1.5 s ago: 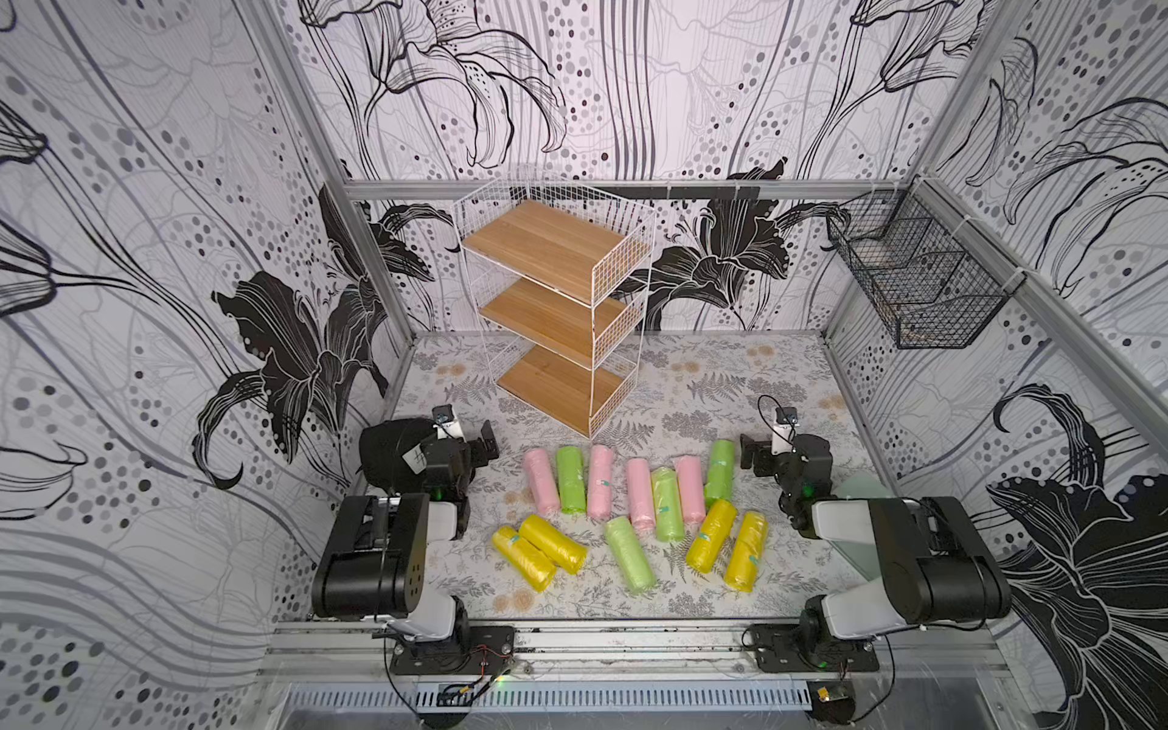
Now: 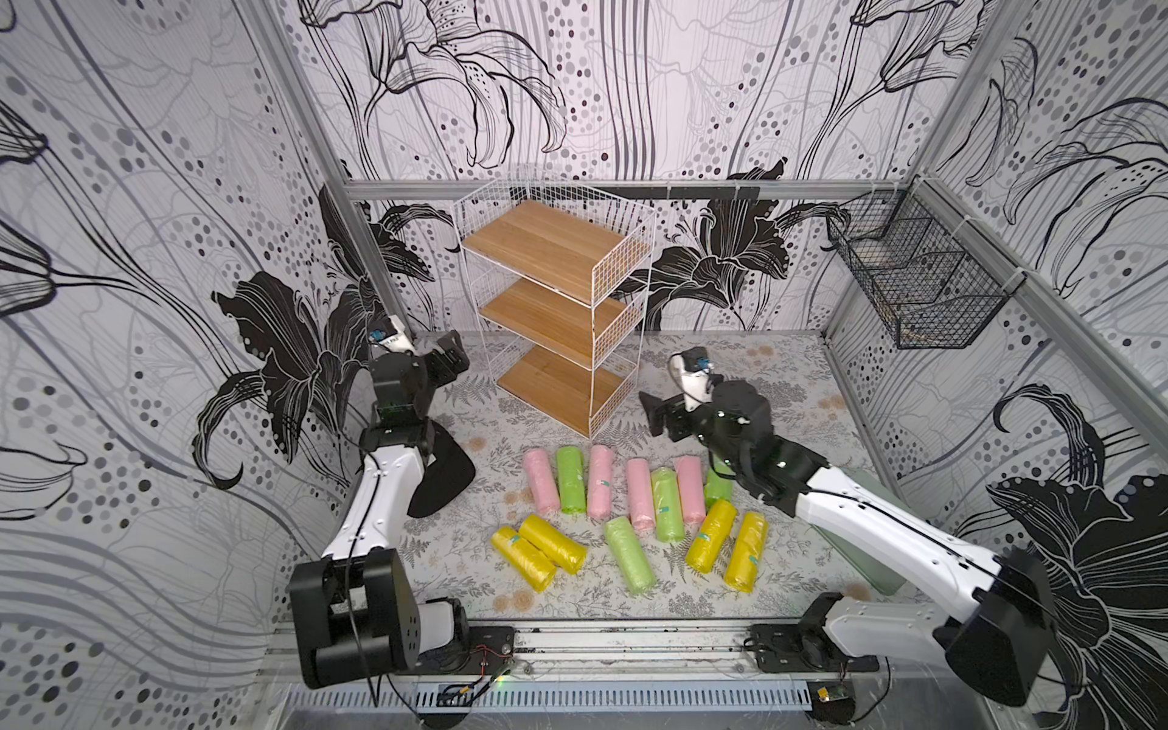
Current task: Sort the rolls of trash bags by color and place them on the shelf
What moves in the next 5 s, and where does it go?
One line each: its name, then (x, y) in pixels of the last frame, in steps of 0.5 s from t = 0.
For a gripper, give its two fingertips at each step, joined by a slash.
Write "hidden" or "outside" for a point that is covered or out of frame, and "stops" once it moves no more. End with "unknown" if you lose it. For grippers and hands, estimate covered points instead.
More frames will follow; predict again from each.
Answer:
white wire shelf with wooden tiers: (557, 303) (557, 303) (557, 303) (570, 301) (592, 303) stops
left gripper: (454, 332)/(467, 361) (465, 311)/(470, 339) (476, 291)/(472, 317) (497, 282)/(489, 308) (534, 301)/(522, 330) (532, 326)/(525, 355) (519, 351)/(520, 380) (514, 381)/(522, 410) (539, 433)/(547, 461) (543, 464)/(557, 480) (533, 478)/(558, 478)
right gripper: (652, 429)/(641, 394) (622, 401)/(619, 373) (592, 372)/(597, 351) (618, 365)/(625, 342) (662, 356)/(662, 331) (685, 374)/(681, 346) (701, 400)/(695, 369) (703, 433)/(697, 400) (652, 496)/(650, 468) (615, 521)/(615, 493) (608, 520)/(607, 491)

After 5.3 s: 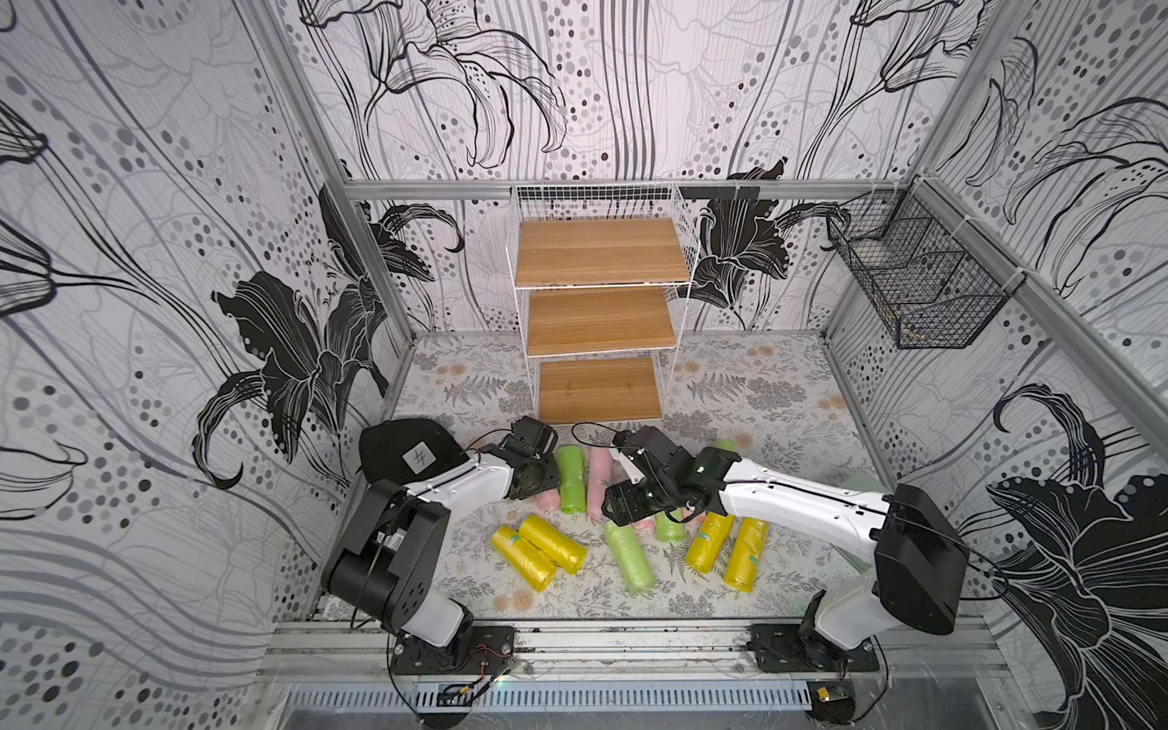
pink trash bag roll: (542, 480) (562, 423) (582, 365) (586, 307) (564, 246) (549, 229) (549, 226) (551, 226) hidden (548, 245) (548, 245)
left gripper: (533, 478)/(557, 478) (550, 426)/(574, 429) (567, 374)/(592, 379) (569, 318)/(595, 325) (551, 259)/(577, 265) (538, 241)/(564, 245) (537, 239)/(564, 243) (538, 237)/(566, 243) (537, 237)/(564, 243) (538, 228)/(561, 235) (525, 264)/(545, 284)
right gripper: (608, 520)/(606, 491) (624, 503)/(617, 475) (640, 485)/(628, 460) (653, 471)/(637, 447) (650, 458)/(630, 433) (593, 379)/(572, 350) (577, 323)/(553, 292) (573, 316)/(551, 288) (573, 305)/(553, 277) (572, 303)/(552, 276) (591, 318)/(570, 290)

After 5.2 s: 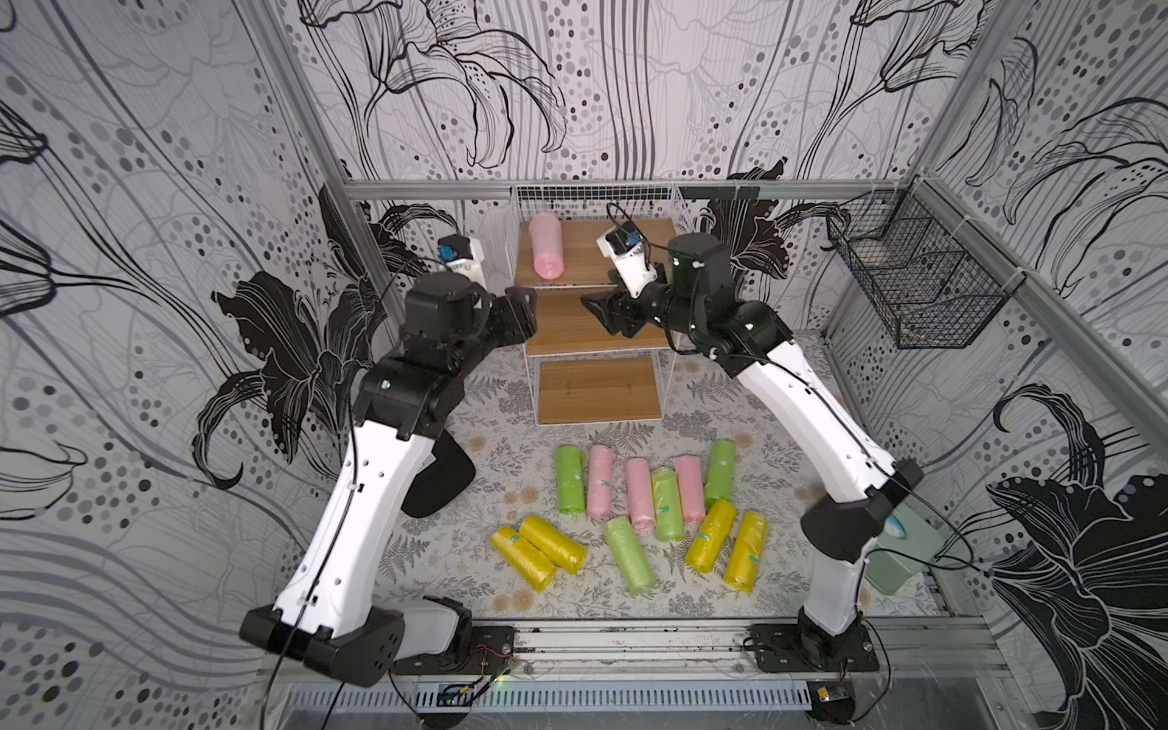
pink trash bag roll: (600, 482) (600, 482) (600, 482) (600, 482) (602, 481) (604, 471) (608, 455) (611, 440) (613, 373) (614, 306) (612, 250)
left gripper: (516, 290)/(535, 319) (557, 425)/(569, 449) (580, 468)/(603, 476) (592, 485)/(625, 486) (593, 487)/(624, 488) (594, 478)/(623, 482) (595, 464)/(623, 470) (597, 449)/(624, 458) (599, 384)/(628, 392) (602, 319)/(632, 326) (602, 264)/(633, 271)
right gripper: (604, 328)/(582, 299) (661, 451)/(642, 427) (665, 479)/(650, 457) (672, 487)/(660, 464) (673, 487)/(661, 463) (679, 481)/(666, 458) (687, 472)/(675, 448) (695, 462)/(684, 438) (700, 453)/(687, 429) (704, 443)/(690, 420) (708, 436)/(692, 412)

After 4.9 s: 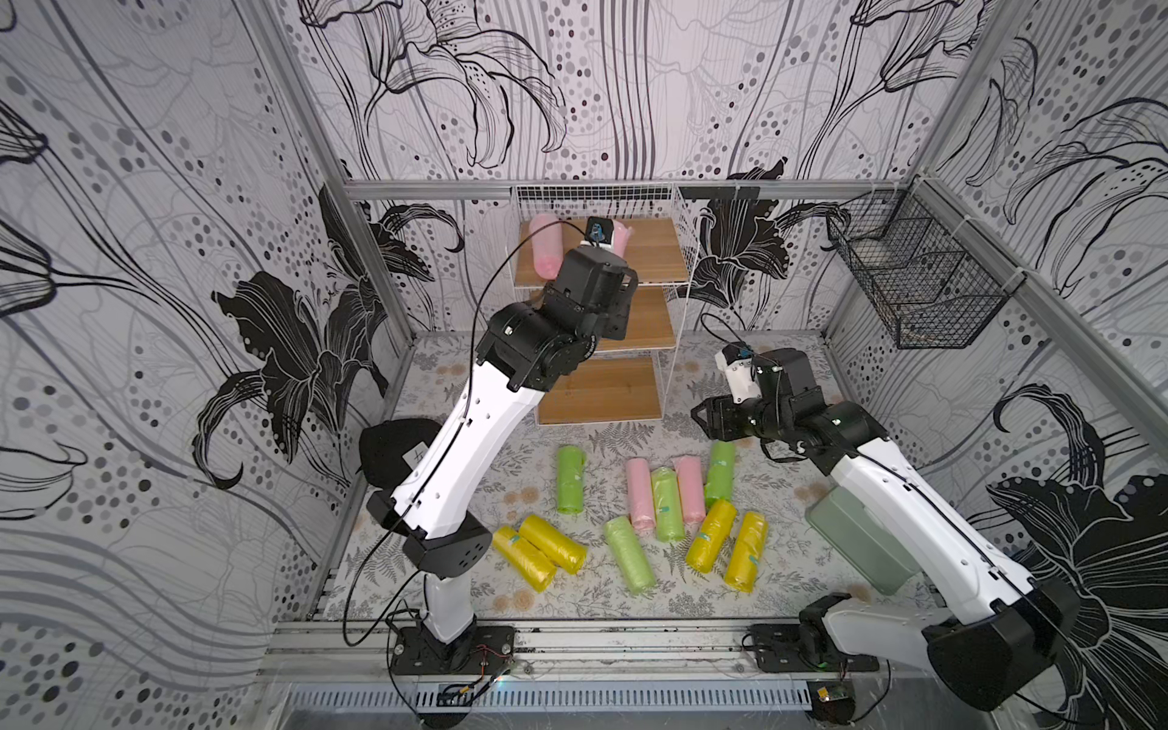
pink trash bag roll: (615, 252) (600, 243) (591, 234) (582, 230) (582, 224) (584, 221) (584, 221) (581, 229) (574, 240) stops
left gripper: (604, 266)/(635, 274) (591, 254)/(624, 259) (582, 246)/(617, 252) (573, 241)/(608, 245) (573, 237)/(608, 241) (573, 235)/(610, 239) (573, 235)/(610, 239) (572, 235)/(610, 239) (567, 236)/(612, 241) (566, 244)/(612, 250) (566, 276)/(604, 283)

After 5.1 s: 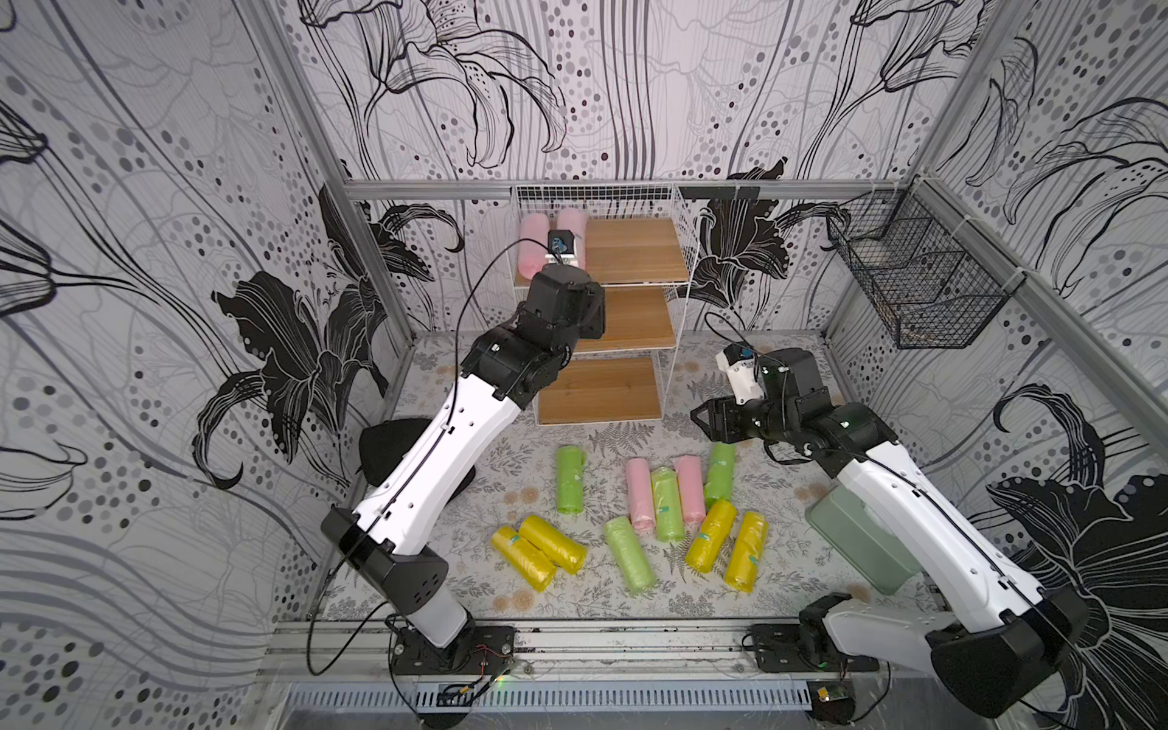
pink trash bag roll: (639, 493) (639, 493) (639, 493) (639, 495) (639, 496) (641, 495) (630, 414) (630, 411) (620, 407) (620, 383) (626, 372)
left gripper: (566, 283)/(602, 290) (575, 389)/(591, 405) (566, 429)/(577, 454) (564, 428)/(574, 453) (561, 427)/(570, 452) (555, 425)/(564, 451) (564, 407)/(575, 423) (588, 381)/(602, 398) (606, 380)/(615, 398) (608, 354)/(597, 389) (606, 343)/(597, 381)
right gripper: (708, 438)/(690, 414) (695, 489)/(679, 467) (641, 522)/(652, 500) (631, 510)/(651, 497) (624, 500)/(650, 494) (626, 500)/(652, 493) (628, 440)/(648, 427) (626, 438)/(648, 425) (617, 436)/(641, 418) (626, 403)/(648, 389) (630, 391)/(652, 376)

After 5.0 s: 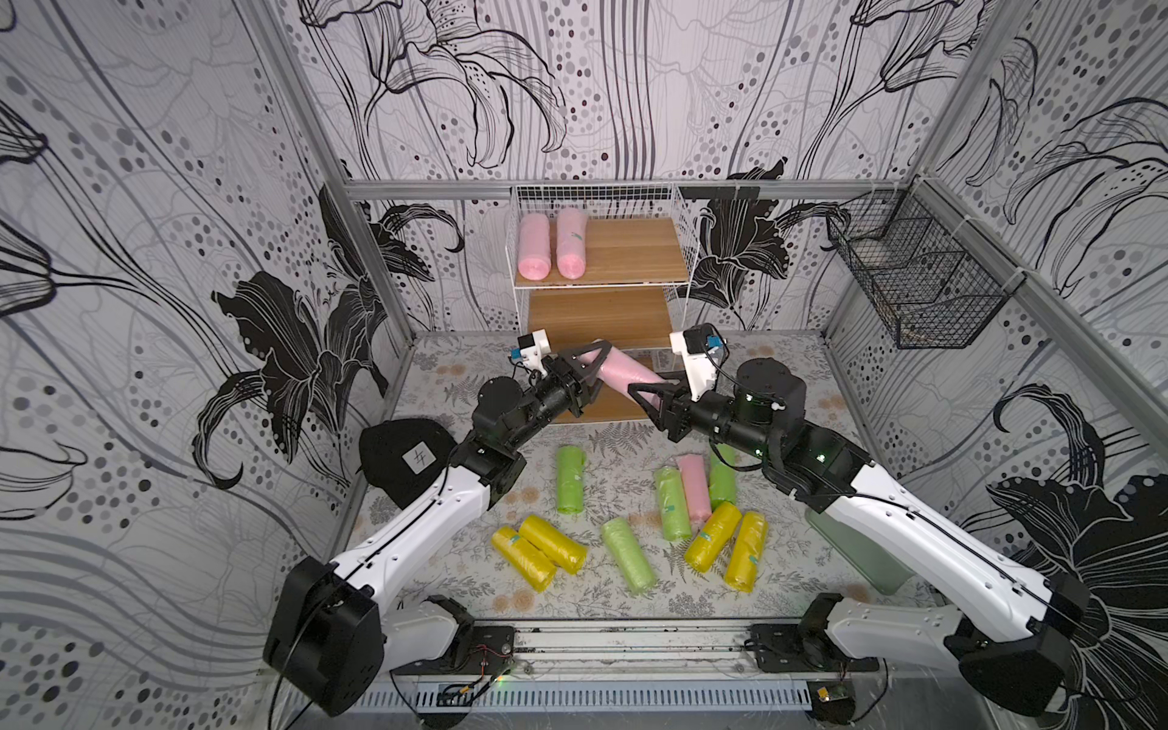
pink trash bag roll: (626, 372) (623, 327) (619, 281) (614, 245) (605, 246) (610, 246) stops
left gripper: (606, 343)/(597, 381) (596, 352)/(590, 387) (585, 360)/(582, 393) (577, 368)/(577, 399) (579, 371)/(577, 401) (579, 372)/(577, 401) (580, 376)/(580, 404) (591, 388)/(598, 412) (608, 409)/(615, 434) (612, 419)/(616, 443) (617, 425)/(617, 451)
right gripper: (630, 391)/(652, 376) (622, 344)/(646, 332) (615, 298)/(640, 289) (606, 262)/(632, 255) (593, 265)/(620, 260) (595, 257)/(624, 254) (595, 262)/(623, 251) (635, 315)/(636, 287) (699, 456)/(723, 447) (689, 476)/(714, 469) (683, 487)/(708, 482)

